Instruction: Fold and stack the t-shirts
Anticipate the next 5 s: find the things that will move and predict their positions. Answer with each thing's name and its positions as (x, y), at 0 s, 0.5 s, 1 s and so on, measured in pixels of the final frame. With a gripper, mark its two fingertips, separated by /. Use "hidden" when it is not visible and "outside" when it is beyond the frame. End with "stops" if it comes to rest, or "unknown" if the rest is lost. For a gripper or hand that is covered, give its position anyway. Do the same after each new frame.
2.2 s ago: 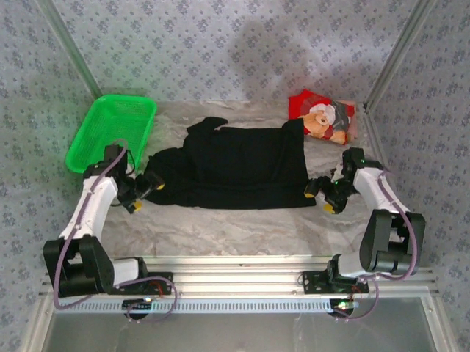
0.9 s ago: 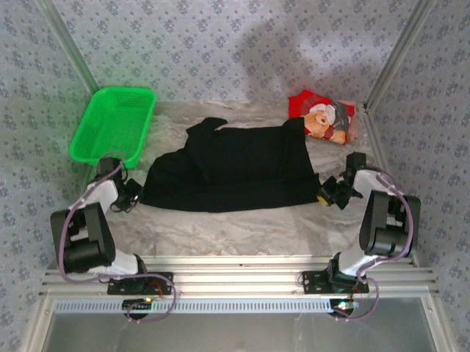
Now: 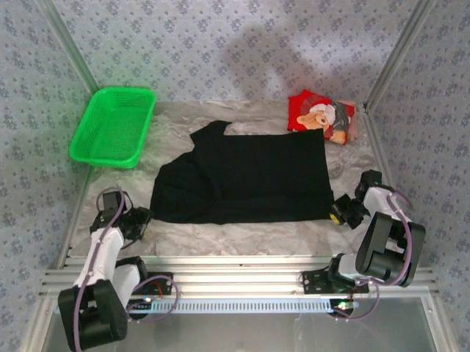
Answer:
robot's left gripper: (134, 231)/(141, 221) (137, 223)/(143, 215) (139, 222)/(146, 212) (144, 219)/(146, 216) (138, 235)/(138, 235) (133, 211)/(146, 198) (170, 224)/(182, 211) (175, 218)/(184, 206) (182, 213)/(183, 212) (195, 184)/(195, 184) (189, 188)/(202, 183)
robot's right gripper: (337, 222)/(338, 223) (337, 222)/(338, 222) (337, 221)/(337, 221) (336, 220)/(337, 220) (336, 221)/(337, 221) (326, 200)/(344, 213) (280, 201)/(302, 203) (278, 200)/(300, 201) (279, 201)/(301, 202) (279, 201)/(301, 202) (283, 203)/(306, 204)

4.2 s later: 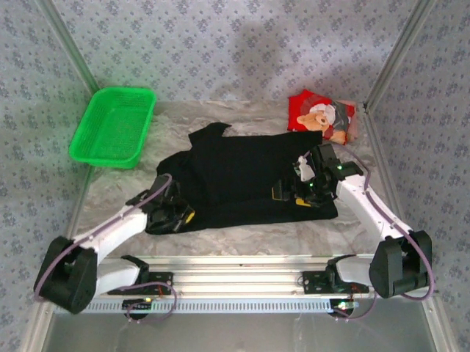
black t-shirt: (241, 183) (241, 183) (241, 183) (241, 185) (236, 198) stops
robot's left gripper: (183, 212)/(183, 212) (199, 184)/(199, 184) (172, 181)/(190, 171) (153, 214)/(164, 205) (145, 232)/(157, 220) (157, 137)/(175, 127) (164, 146)/(179, 141) (171, 142)/(184, 138) (174, 143)/(177, 143) (175, 140)/(175, 140) (166, 144)/(174, 142)
robot's right gripper: (279, 201)/(301, 202) (279, 201)/(302, 202) (289, 198)/(313, 202) (294, 189)/(315, 198) (304, 212)/(328, 220) (295, 169)/(321, 175) (293, 162)/(318, 168) (300, 168)/(323, 176) (310, 161)/(332, 173) (315, 157)/(336, 168) (316, 150)/(337, 160)

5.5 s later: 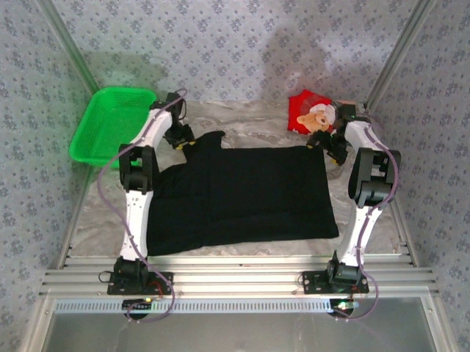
black t-shirt: (236, 198) (236, 198) (235, 196) (231, 191) (231, 192) (231, 192) (231, 191) (232, 188) (231, 190) (232, 199) (232, 203)
robot's left gripper: (173, 145)/(182, 144) (175, 144)/(177, 143) (168, 136)/(168, 136) (159, 119)/(159, 119) (163, 121)/(163, 121) (169, 127)/(169, 127) (160, 124)/(160, 124) (157, 122)/(157, 122) (160, 136)/(160, 136) (149, 168)/(149, 168) (147, 189)/(147, 189)
robot's right gripper: (315, 152)/(336, 161) (315, 148)/(336, 158) (315, 146)/(333, 153) (316, 142)/(329, 145) (312, 142)/(324, 145) (315, 142)/(318, 143) (321, 140)/(322, 140) (324, 131)/(324, 132) (326, 137)/(327, 137) (329, 152)/(329, 152) (328, 172)/(328, 172)

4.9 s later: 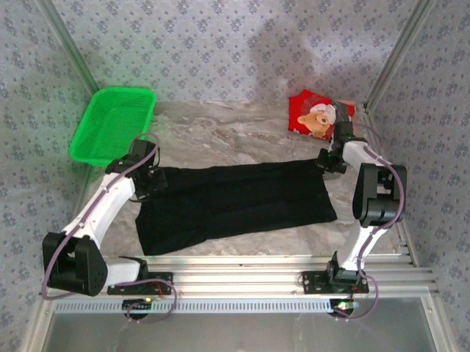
robot's left gripper: (145, 187)/(145, 187) (153, 195)/(153, 195) (154, 209)/(154, 209) (157, 219)/(157, 219) (151, 198)/(170, 191) (177, 190)/(192, 189) (190, 203)/(204, 204) (197, 198)/(212, 198) (189, 194)/(204, 193) (204, 209)/(218, 210) (209, 227)/(224, 229)
robot's right gripper: (328, 170)/(329, 170) (328, 172)/(329, 173) (328, 173)/(328, 173) (328, 174)/(329, 174) (317, 168)/(338, 172) (280, 173)/(301, 171) (279, 172)/(300, 171) (278, 170)/(299, 169) (276, 172)/(297, 170) stops

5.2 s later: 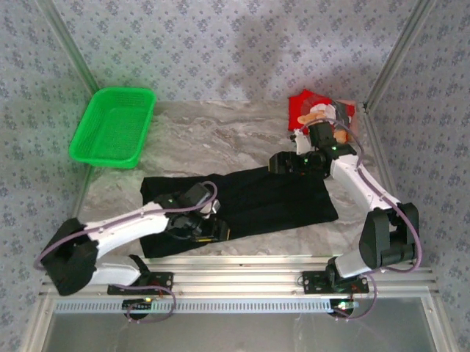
black t-shirt: (234, 207) (234, 207) (234, 207) (234, 207) (234, 207) (234, 207) (234, 207) (234, 208) (234, 206) (237, 202) (246, 185)
robot's left gripper: (204, 231)/(219, 232) (179, 204)/(194, 199) (185, 206)/(200, 204) (179, 226)/(194, 224) (165, 217)/(181, 211) (164, 196)/(165, 195) (166, 203)/(168, 202) (167, 207)/(169, 206) (156, 216)/(169, 209) (161, 201)/(173, 194) (186, 141)/(196, 136)
robot's right gripper: (275, 171)/(296, 169) (270, 173)/(292, 170) (269, 170)/(291, 167) (262, 171)/(283, 167) (232, 181)/(246, 177) (208, 212)/(209, 211) (206, 228)/(207, 228) (210, 242)/(212, 241) (237, 201)/(252, 197) (281, 201)/(301, 203) (272, 208)/(291, 215)

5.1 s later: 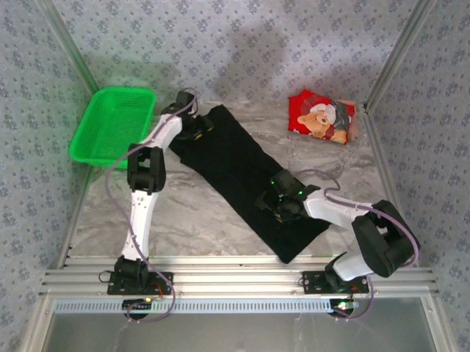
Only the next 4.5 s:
black t-shirt: (248, 182) (243, 183) (242, 183) (242, 183) (242, 183) (241, 179) (239, 174) (237, 177) stops
robot's left gripper: (192, 134)/(202, 129) (208, 116)/(217, 109) (185, 86)/(203, 77) (198, 158)/(219, 154) (211, 184)/(227, 180) (217, 179)/(231, 175) (218, 171)/(232, 167) (194, 184)/(212, 176) (199, 228)/(218, 221) (201, 234)/(218, 229)
robot's right gripper: (265, 208)/(283, 217) (239, 204)/(254, 219) (266, 166)/(289, 176) (284, 203)/(306, 203) (270, 231)/(282, 226) (272, 230)/(279, 225) (255, 229)/(259, 226) (240, 230)/(252, 225) (284, 238)/(301, 241) (282, 238)/(298, 241)

